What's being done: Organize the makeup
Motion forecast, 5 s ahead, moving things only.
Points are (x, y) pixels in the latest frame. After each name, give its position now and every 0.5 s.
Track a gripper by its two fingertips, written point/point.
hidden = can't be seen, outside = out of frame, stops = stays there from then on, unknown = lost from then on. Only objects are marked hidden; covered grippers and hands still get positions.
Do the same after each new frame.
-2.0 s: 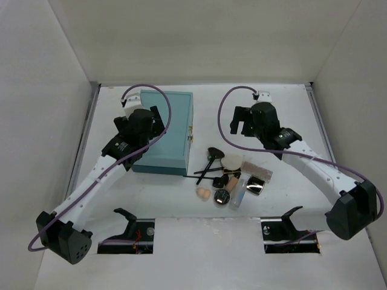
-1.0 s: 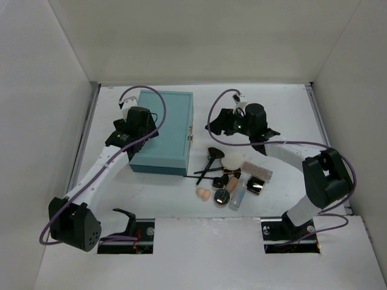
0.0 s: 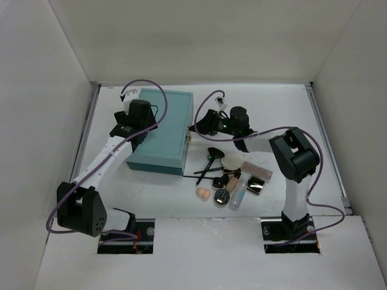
clear drawer with gold knob: (169, 131) (165, 129) (164, 129) (164, 129) (164, 129) (173, 129) (192, 131) (196, 132) stops
robot's left gripper: (133, 128)/(149, 123) (129, 122)/(145, 116) (128, 121)/(144, 116) (128, 120)/(144, 115) (128, 120)/(144, 115) (128, 120)/(144, 115) (128, 120)/(144, 115) (129, 116)/(147, 112) (143, 123)/(166, 120) (162, 145)/(185, 146) (161, 148)/(185, 149)
robot's right gripper: (189, 129)/(194, 129) (183, 130)/(185, 130) (192, 134)/(193, 134) (186, 123)/(189, 123) (182, 125)/(185, 127) (183, 126)/(185, 128) (211, 132)/(213, 134) (216, 134)/(223, 138) (229, 147)/(244, 151) (231, 178)/(246, 181) (235, 197)/(247, 200)

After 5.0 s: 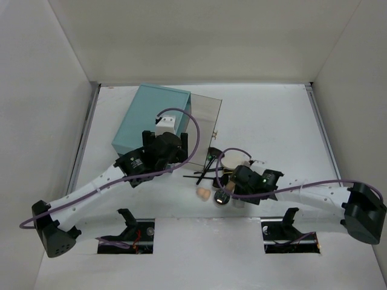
clear plastic bottle: (239, 193) hidden (236, 141) hidden (205, 122) (211, 122) stops
robot's left gripper: (161, 148)/(185, 149) (152, 147)/(176, 147) (143, 148)/(167, 146) (147, 151)/(171, 150) (168, 152)/(191, 158) (220, 159)/(239, 172) (229, 172)/(244, 186) (229, 178)/(239, 187) (233, 187)/(237, 191) (234, 175)/(239, 179) (202, 117)/(208, 119)
robot's right gripper: (235, 197)/(247, 200) (237, 181)/(247, 184) (210, 118)/(220, 120) (195, 119)/(204, 121) (196, 108)/(216, 114) (283, 116)/(299, 131) (292, 126)/(307, 143) (291, 128)/(306, 144) (291, 130)/(305, 146) (289, 131)/(303, 147) (265, 140)/(282, 152)

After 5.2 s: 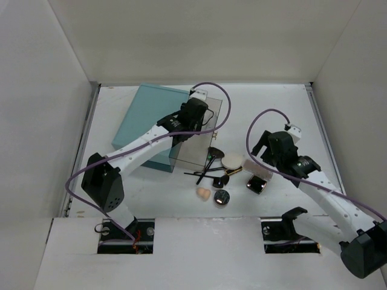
round black powder compact: (222, 197) (222, 197) hidden hidden hidden hidden hidden hidden hidden (189, 151) (189, 151)
robot's left gripper: (191, 123)/(197, 125) (189, 129)/(205, 133) (182, 120)/(205, 124) (164, 130)/(188, 133) (144, 137)/(168, 135) (138, 152)/(161, 148) (142, 157)/(165, 154) (155, 145)/(179, 147) (215, 155)/(235, 168) (219, 174)/(236, 185) (215, 179)/(228, 185)
robot's right gripper: (255, 148)/(273, 157) (227, 177)/(247, 178) (217, 204)/(234, 195) (216, 200)/(228, 193) (212, 188)/(224, 181) (184, 145)/(197, 138) (180, 152)/(192, 145) (188, 140)/(208, 133) (254, 130)/(274, 138) (264, 139)/(282, 148) (264, 141)/(282, 151)

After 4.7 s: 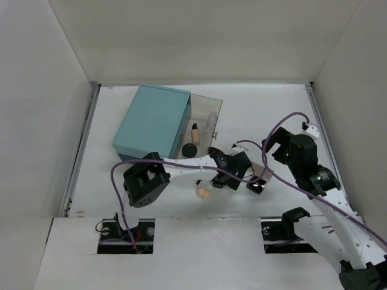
small black-lidded jar: (218, 182) (218, 182) hidden hidden hidden (201, 117) (201, 122) stops
robot's left gripper: (216, 175)/(233, 184) (218, 181)/(225, 185) (222, 176)/(230, 181) (200, 118)/(210, 120) (198, 109)/(207, 111) (199, 112)/(207, 114) (195, 111)/(213, 114) (193, 101)/(215, 105) (181, 99)/(204, 103) (163, 115)/(186, 116) (138, 135)/(161, 130)
robot's right gripper: (264, 140)/(282, 150) (264, 142)/(282, 152) (264, 143)/(282, 153) (256, 151)/(274, 160) (251, 162)/(269, 172) (252, 175)/(270, 185) (251, 176)/(270, 187) (248, 175)/(266, 186) (248, 179)/(263, 187) (235, 148)/(251, 154) (199, 110)/(215, 111)

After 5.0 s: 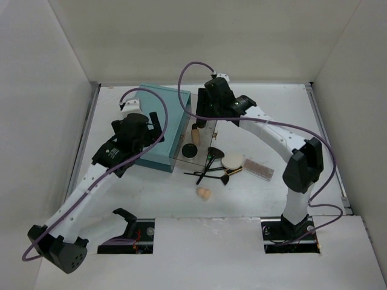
robot's left gripper: (136, 135)/(159, 130) (128, 140)/(151, 133) (126, 140)/(149, 133) (128, 140)/(151, 133) (187, 137)/(209, 145) (232, 161)/(248, 176) (225, 166)/(237, 176) (227, 170)/(236, 177) (232, 171)/(240, 178) (235, 175)/(245, 184) (241, 177)/(250, 187)
robot's right gripper: (198, 110)/(214, 111) (187, 109)/(203, 109) (186, 111)/(203, 110) (185, 112)/(202, 112) (238, 105)/(257, 111) (262, 119)/(280, 129) (263, 123)/(281, 133) (271, 120)/(289, 132) (271, 121)/(289, 133) (272, 121)/(289, 133) (274, 123)/(291, 135)

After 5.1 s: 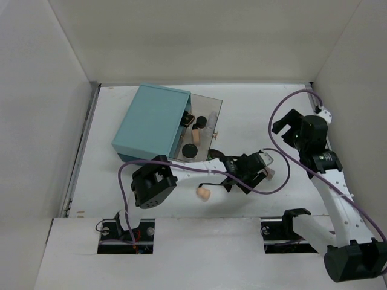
robot's left gripper: (241, 177)/(250, 187) (244, 181)/(252, 189) (246, 183)/(248, 186) (247, 168)/(250, 171) (202, 134)/(205, 135) (188, 132)/(193, 133) (183, 132)/(202, 134) (189, 131)/(211, 136) (183, 132)/(206, 137) (179, 133)/(201, 138) (173, 134)/(196, 138)
robot's right gripper: (275, 123)/(292, 135) (280, 122)/(297, 135) (280, 123)/(297, 136) (280, 123)/(297, 136) (270, 127)/(287, 138) (263, 130)/(281, 140) (253, 137)/(272, 146) (248, 142)/(266, 149) (256, 148)/(274, 157) (256, 160)/(273, 171) (236, 171)/(254, 178)

